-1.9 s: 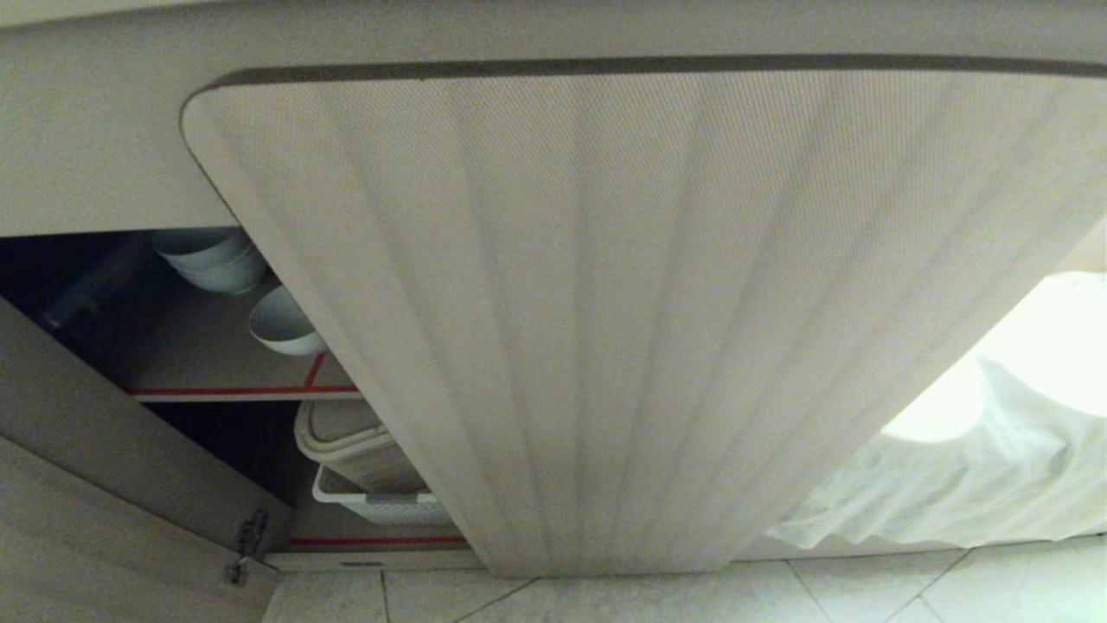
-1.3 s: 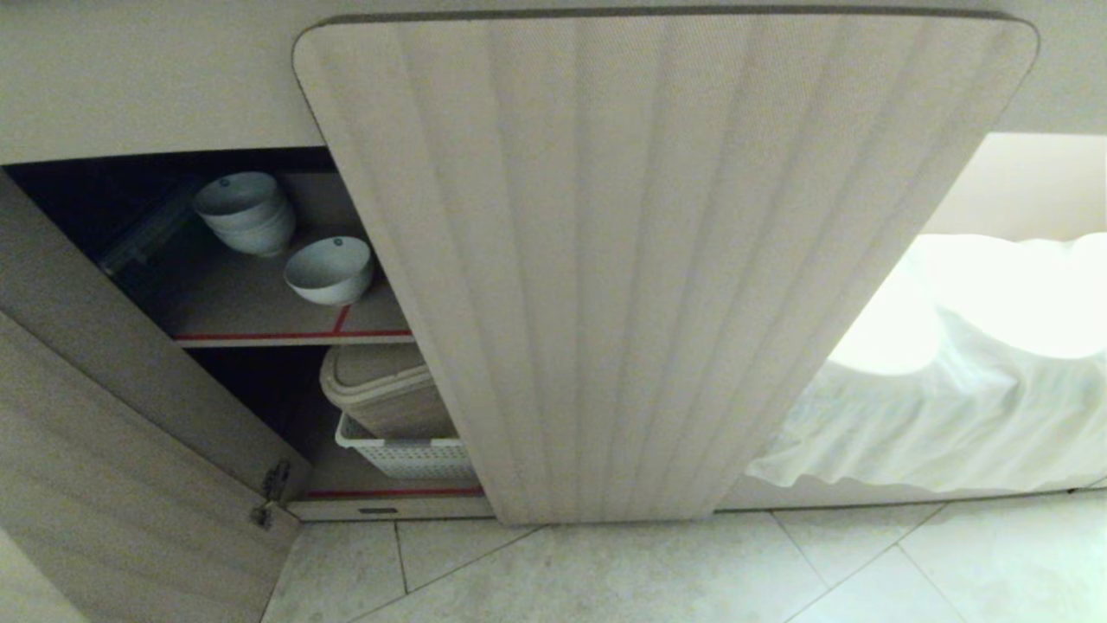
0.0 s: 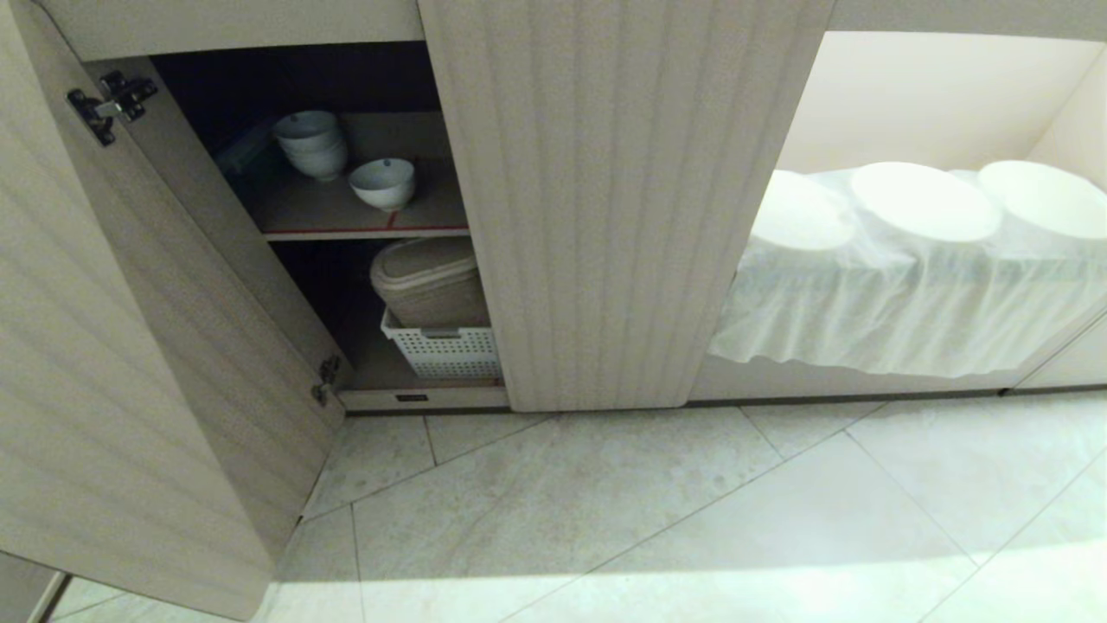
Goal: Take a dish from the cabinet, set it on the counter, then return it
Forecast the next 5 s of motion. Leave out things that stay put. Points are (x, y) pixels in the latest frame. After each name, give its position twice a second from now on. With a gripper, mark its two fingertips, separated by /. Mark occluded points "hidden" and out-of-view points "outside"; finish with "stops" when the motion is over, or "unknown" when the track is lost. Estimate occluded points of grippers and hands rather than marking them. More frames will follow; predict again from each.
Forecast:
beige ribbed cabinet door: (112, 363) (112, 363) (112, 363) (112, 363) (112, 363) (119, 357) (126, 350) (146, 327) (152, 319) stops

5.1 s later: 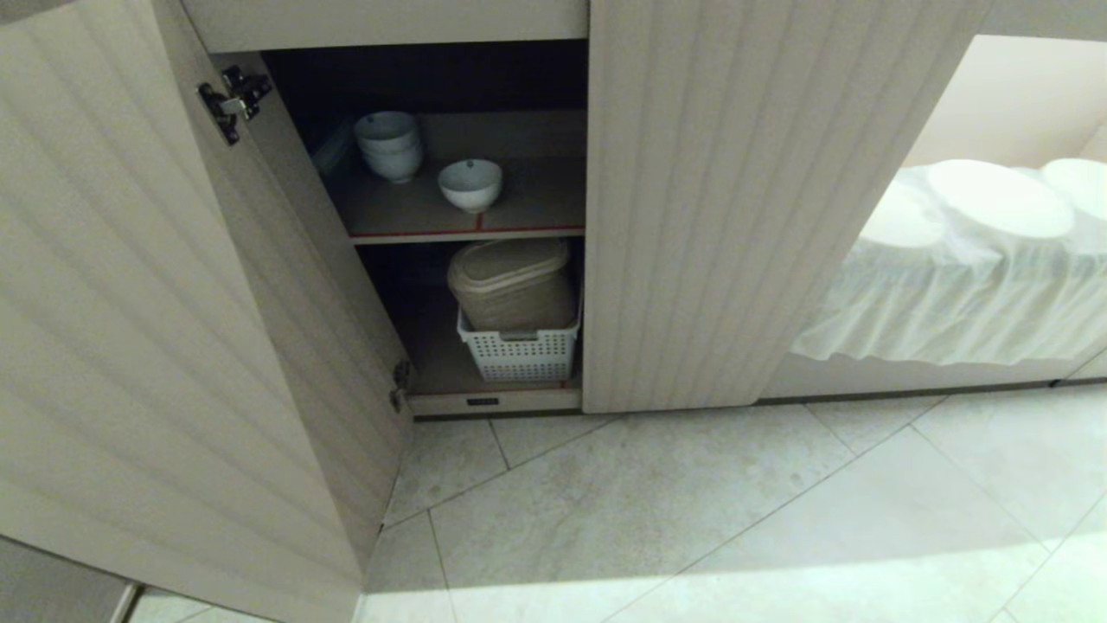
beige ribbed cabinet door: (159, 322) (196, 301) (236, 285) (251, 280) stops
robot's left gripper: outside outside outside outside outside outside (26, 613)/(30, 613) (64, 620)/(68, 621) outside outside outside

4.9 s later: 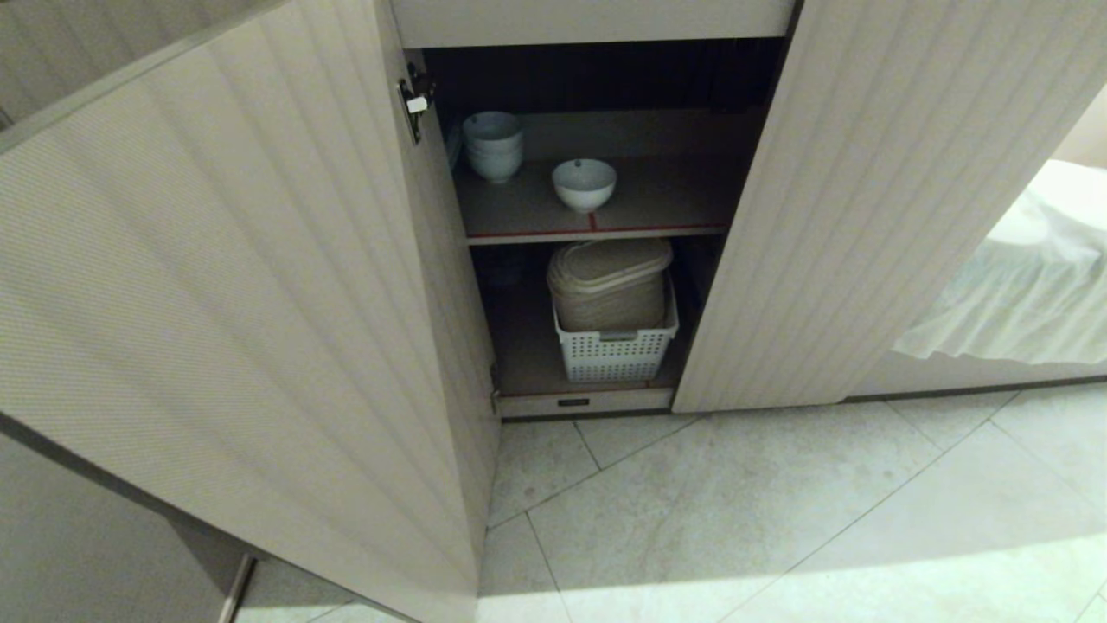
beige ribbed cabinet door: (251, 280) (251, 280) (264, 272) (295, 253) (280, 260) (279, 261) (279, 261) (279, 261) (280, 260) (295, 259) (373, 254)
robot's left gripper: outside outside outside outside outside outside (78, 620)/(81, 621) (151, 518)/(154, 519) (221, 420)/(224, 420) (301, 352)/(303, 352) (382, 329)/(384, 329)

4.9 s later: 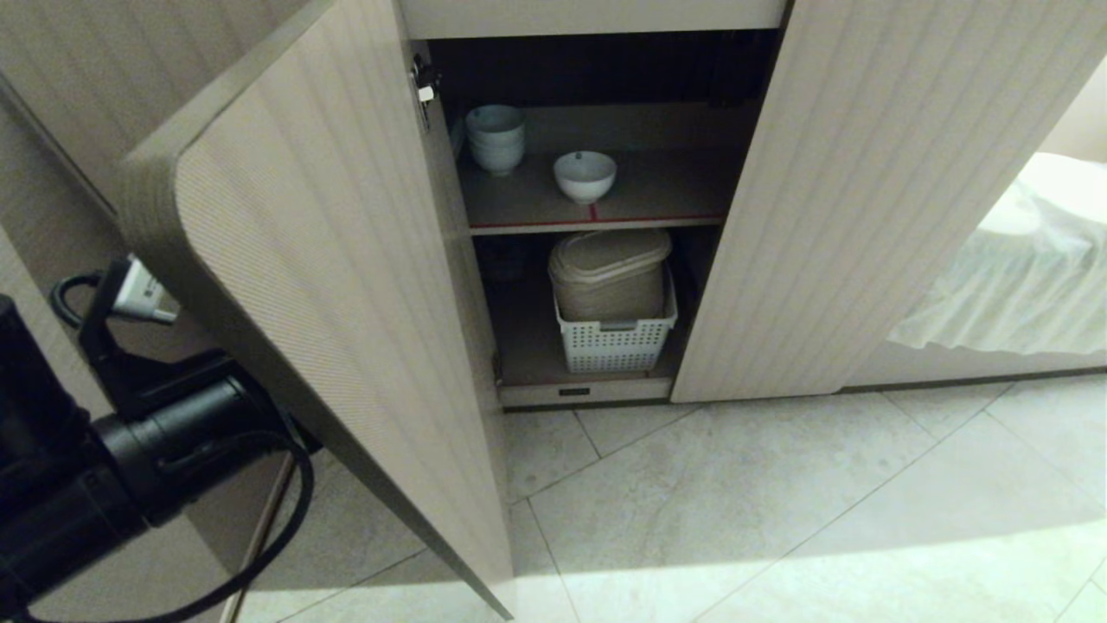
beige ribbed cabinet door: (360, 256) (462, 240) (564, 224) (606, 194) (599, 173) (589, 166) (583, 162) stops
robot's left gripper: (374, 331)/(376, 330) (430, 315)/(432, 315) (525, 267)/(527, 266) (602, 199)/(604, 199) (619, 186)/(621, 185) (590, 181)/(592, 181) (557, 167)/(559, 166) (507, 237)/(509, 237) (262, 309)/(265, 309) (85, 475)/(90, 475) (60, 621)/(64, 621)

